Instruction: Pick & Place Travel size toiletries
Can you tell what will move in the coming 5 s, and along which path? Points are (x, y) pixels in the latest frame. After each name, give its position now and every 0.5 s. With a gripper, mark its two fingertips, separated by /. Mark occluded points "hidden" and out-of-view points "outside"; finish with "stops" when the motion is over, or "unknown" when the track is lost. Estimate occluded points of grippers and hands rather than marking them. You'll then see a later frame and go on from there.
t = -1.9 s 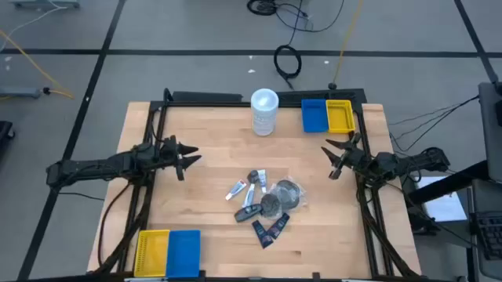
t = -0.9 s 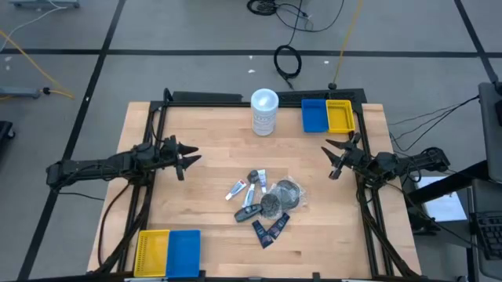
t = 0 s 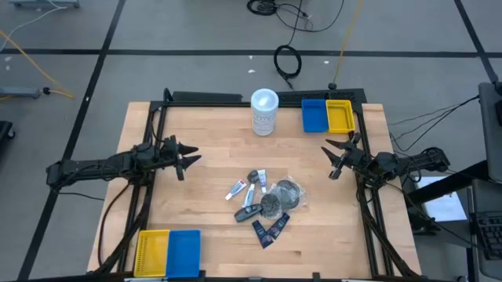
robot's right gripper: (320, 149)/(324, 143) (321, 147)/(325, 141) (326, 143)/(328, 139) (304, 160)/(305, 154) (266, 176)/(267, 169) (251, 177)/(253, 167) (248, 176)/(253, 161) (248, 178)/(253, 164) (246, 181)/(250, 167) stops

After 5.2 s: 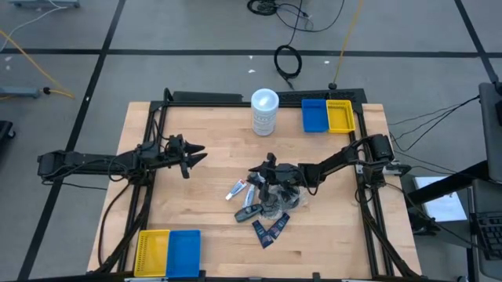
gray deodorant bottle: (253, 178) (252, 181) (256, 176) (264, 164) (259, 159) (264, 158) (271, 151) (265, 158) stops
robot's left gripper: (206, 148)/(207, 155) (206, 148)/(207, 155) (206, 149)/(207, 155) (207, 155)/(208, 162) (224, 162)/(225, 170) (250, 163)/(250, 173) (253, 160)/(255, 169) (254, 158)/(255, 167) (253, 154)/(256, 168) (268, 158)/(271, 173) (275, 160)/(278, 173)
robot's right gripper: (247, 180)/(249, 172) (246, 179)/(248, 174) (250, 173)/(251, 168) (259, 161)/(260, 155) (253, 156)/(255, 150) (258, 154)/(260, 148) (266, 151)/(268, 146) (259, 156)/(260, 150) stops

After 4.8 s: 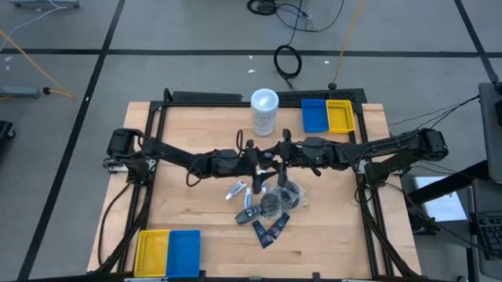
gray deodorant bottle: (265, 161) (266, 161) (258, 172) (226, 192) (191, 221) (169, 240) (162, 251) (159, 255) (159, 253) (160, 249) (159, 249)
robot's left gripper: (276, 159)/(279, 174) (275, 164)/(276, 174) (266, 169)/(267, 178) (231, 187)/(233, 197) (196, 224)/(197, 234) (170, 247)/(172, 255) (156, 263)/(162, 268) (146, 269)/(154, 272) (138, 270)/(146, 274) (138, 267)/(150, 272) (149, 268)/(159, 272)

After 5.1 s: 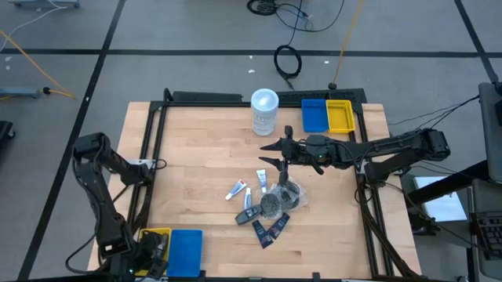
small white toothpaste tube: (236, 190) (236, 190) (236, 190) (236, 190) (236, 190) (236, 190) (236, 190) (236, 190) (237, 188) (235, 184) (240, 167)
robot's left gripper: (153, 270)/(162, 274) (180, 254)/(186, 262) (209, 219)/(215, 228) (222, 192)/(228, 200) (221, 193)/(228, 200) (224, 193)/(231, 200) (224, 193)/(231, 200) (225, 194)/(232, 201) (224, 197)/(226, 199) (223, 194)/(224, 195) (231, 170)/(232, 172)
robot's right gripper: (260, 156)/(261, 149) (260, 156)/(261, 149) (260, 160)/(261, 152) (261, 169)/(261, 161) stops

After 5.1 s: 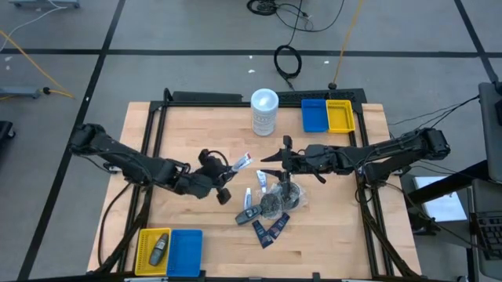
small white toothpaste tube: (242, 163) (246, 161) (247, 159) (247, 157) (246, 157) (252, 150) (272, 133) (296, 114) (305, 110) (312, 109) (316, 110)
robot's left gripper: (236, 168)/(237, 170) (242, 162)/(243, 164) (244, 162)/(245, 164) (243, 161)/(244, 163) (243, 160)/(244, 163) (240, 159)/(244, 166) stops
robot's right gripper: (261, 169)/(262, 161) (260, 167)/(260, 159) (258, 158)/(259, 151) (254, 155)/(254, 151) (254, 153)/(254, 153) (257, 147)/(257, 147) (279, 133)/(279, 133) (299, 112)/(299, 112) (317, 102)/(317, 102) stops

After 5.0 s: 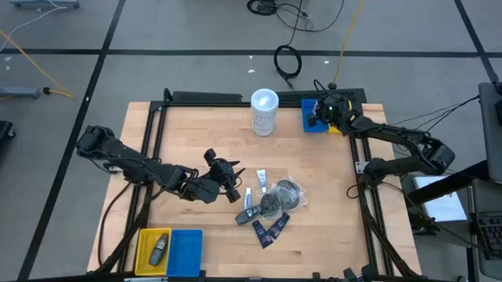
small white toothpaste tube: (316, 110) (316, 114) hidden hidden (317, 120) stops
robot's right gripper: (317, 105)/(318, 104) (314, 106)/(321, 103) (303, 116)/(308, 112) (292, 150)/(295, 144) (292, 170)/(294, 165) (293, 174)/(295, 169) (293, 179)/(295, 175) (289, 182)/(290, 177) (286, 185)/(287, 182) (287, 185)/(287, 182) (284, 181)/(284, 181)

